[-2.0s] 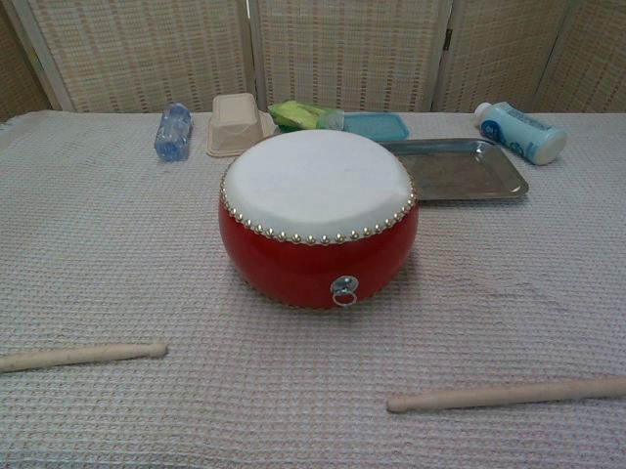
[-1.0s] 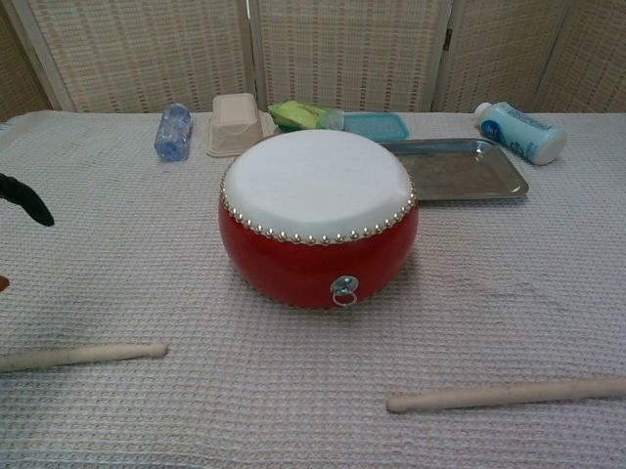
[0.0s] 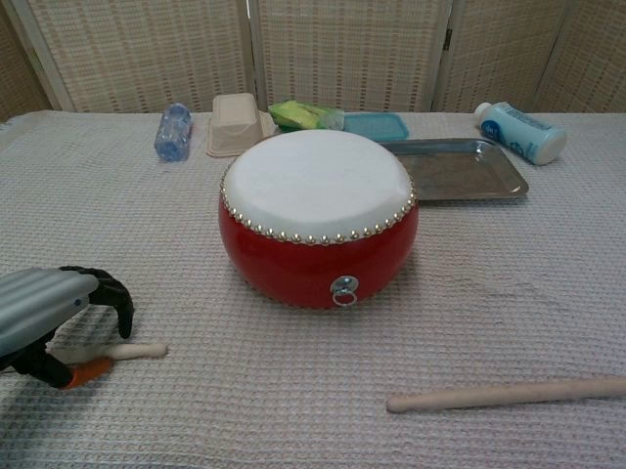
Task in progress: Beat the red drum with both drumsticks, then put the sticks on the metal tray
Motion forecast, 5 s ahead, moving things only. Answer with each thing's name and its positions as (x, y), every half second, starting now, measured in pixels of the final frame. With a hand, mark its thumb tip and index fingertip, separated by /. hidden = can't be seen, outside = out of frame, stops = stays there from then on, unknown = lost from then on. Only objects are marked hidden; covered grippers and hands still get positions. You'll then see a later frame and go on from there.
wooden drumstick: (43, 360) (47, 343) (56, 301) (63, 254) (61, 220) (33, 222) (44, 217) (26, 225) (7, 232) (2, 237) (0, 244)
left robot hand: (109, 362)/(125, 335) (107, 344)/(116, 322) (97, 281)/(105, 264) (71, 208)/(77, 200) (49, 161)/(59, 159) (43, 162)/(68, 160) (45, 158)/(64, 169) (30, 160)/(42, 166) (20, 172)/(18, 173) (22, 188)/(5, 184) (30, 211)/(0, 204)

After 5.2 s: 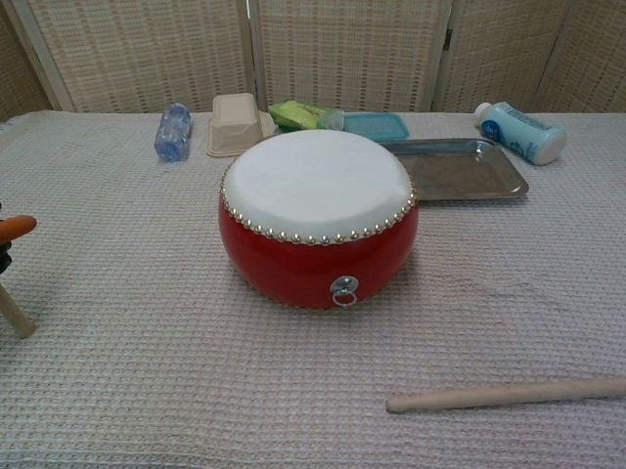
wooden drumstick: (0, 248) (0, 253) (0, 254) hidden (0, 240) (0, 199) (0, 187) (0, 197) (0, 199) (0, 197) (0, 194)
wooden drumstick: (526, 393) (526, 393) (526, 393) (526, 393) (526, 393) (526, 393) (526, 393) (517, 382) (509, 376) (498, 372) (496, 316)
left robot hand: (34, 222)/(0, 215) (53, 255)/(15, 253) (71, 282)/(30, 281) (74, 288)/(32, 284) (63, 287)/(20, 279) (26, 256)/(2, 240) (10, 243)/(0, 226) (6, 249)/(0, 233) (3, 253)/(0, 236) outside outside
right robot hand: outside outside outside outside outside (570, 376)/(531, 326) (531, 400)/(496, 355) (485, 406)/(462, 379) (473, 401)/(454, 384) (475, 401)/(459, 387) (482, 332)/(461, 317)

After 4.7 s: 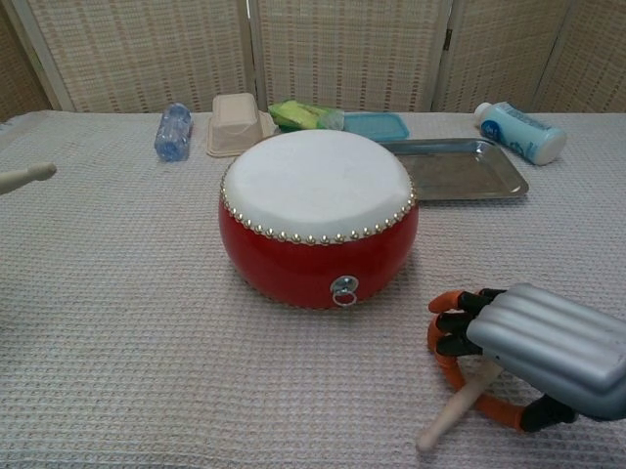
wooden drumstick: (0, 195) (0, 192) (0, 194) (0, 198) (0, 198) (0, 200) (0, 204) (0, 193) (54, 157) (125, 132) (174, 138)
wooden drumstick: (491, 368) (499, 281) (546, 190) (538, 195) (541, 197) (544, 200) (530, 204) (526, 208) (540, 125) (460, 72) (416, 84)
left robot hand: outside outside outside outside outside outside outside (29, 234)/(0, 207) (78, 205)/(20, 179) (125, 177)/(78, 151) (163, 158)/(137, 152)
right robot hand: (475, 401)/(462, 389) (486, 286)/(461, 269) (555, 169)/(543, 159) (543, 164)/(522, 154) (533, 194)/(522, 185) (498, 233)/(523, 230) (475, 249)/(529, 249) (486, 245)/(551, 236) (515, 164)/(579, 133) (455, 106)/(489, 76) (417, 110)/(443, 86)

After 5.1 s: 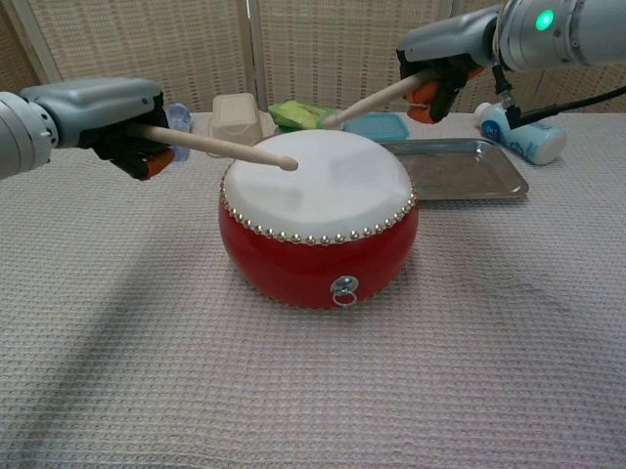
wooden drumstick: (184, 140) (176, 111) (201, 159) (192, 146) (180, 117) (192, 150) (203, 165) (198, 136) (197, 136) (201, 161) (180, 116)
wooden drumstick: (407, 86) (423, 129) (409, 62) (409, 115) (422, 125) (417, 106) (415, 77) (422, 123) (421, 115) (421, 89) (426, 127)
left robot hand: (171, 154)/(149, 152) (163, 125)/(139, 124) (181, 171)/(160, 170) (177, 156)/(154, 156) (168, 130)/(143, 130) (176, 159)/(154, 159) (188, 177)/(167, 175) (185, 152)/(162, 150) (183, 151)/(160, 149) (185, 176)/(164, 173) (167, 132)/(142, 130)
right robot hand: (410, 111)/(434, 88) (428, 154)/(450, 131) (408, 92)/(437, 65) (411, 139)/(436, 116) (425, 149)/(448, 128) (420, 131)/(446, 108) (413, 105)/(444, 80) (422, 150)/(447, 127) (423, 140)/(450, 117) (423, 115)/(452, 91) (426, 153)/(451, 132)

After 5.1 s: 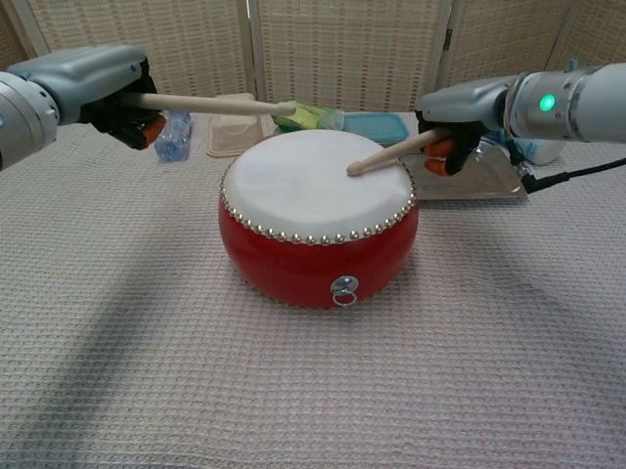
wooden drumstick: (174, 103) (124, 95) (98, 91) (81, 86) (80, 85) (86, 80) (119, 81) (164, 92) (200, 99) (222, 100) (236, 102)
wooden drumstick: (426, 138) (484, 103) (472, 124) (447, 159) (448, 177) (449, 183) stops
left robot hand: (162, 120)/(137, 118) (118, 115)/(92, 116) (95, 114)/(68, 114) (82, 109)/(54, 110) (81, 108)/(53, 109) (87, 104)/(59, 104) (115, 104)/(86, 104) (150, 111)/(122, 111) (174, 110)/(148, 111) (189, 107)/(164, 109) (200, 106)/(175, 109)
right robot hand: (426, 164)/(451, 144) (480, 131)/(506, 109) (471, 160)/(488, 132) (456, 178)/(454, 153) (462, 183)/(448, 159) (454, 166)/(436, 141) (451, 112)/(438, 89) (413, 81)/(394, 56) (328, 102)/(305, 70) (256, 124)/(239, 91) (232, 124)/(223, 92)

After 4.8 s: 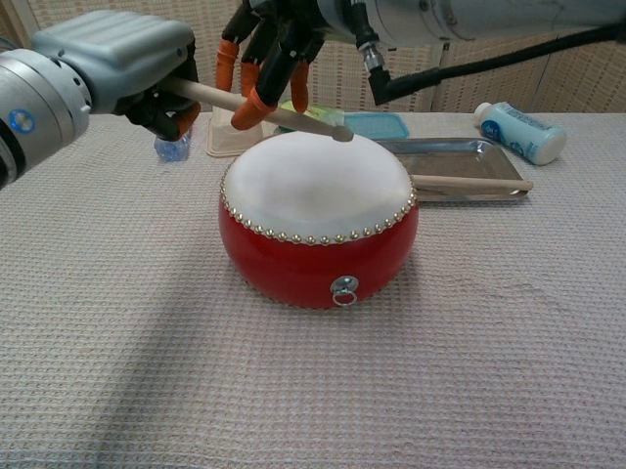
wooden drumstick: (233, 102) (240, 103) (243, 104) (248, 107) (250, 102) (260, 98) (267, 95) (284, 95) (328, 88) (415, 84) (460, 110)
left robot hand: (198, 107)/(172, 109) (202, 106)/(178, 108) (204, 104)/(180, 107) (209, 107)/(184, 109) (210, 107)/(185, 109) (213, 111)/(187, 111) (215, 120)/(193, 117) (201, 123)/(180, 118) (178, 121)/(157, 116) (127, 136)/(126, 84) (65, 155)/(80, 46)
right robot hand: (235, 123)/(224, 92) (228, 124)/(222, 93) (236, 132)/(234, 97) (229, 131)/(236, 98) (231, 124)/(241, 93) (239, 121)/(251, 88) (251, 120)/(260, 86) (275, 120)/(284, 85) (322, 113)/(330, 79) (403, 106)/(412, 75) (453, 127)/(458, 104)

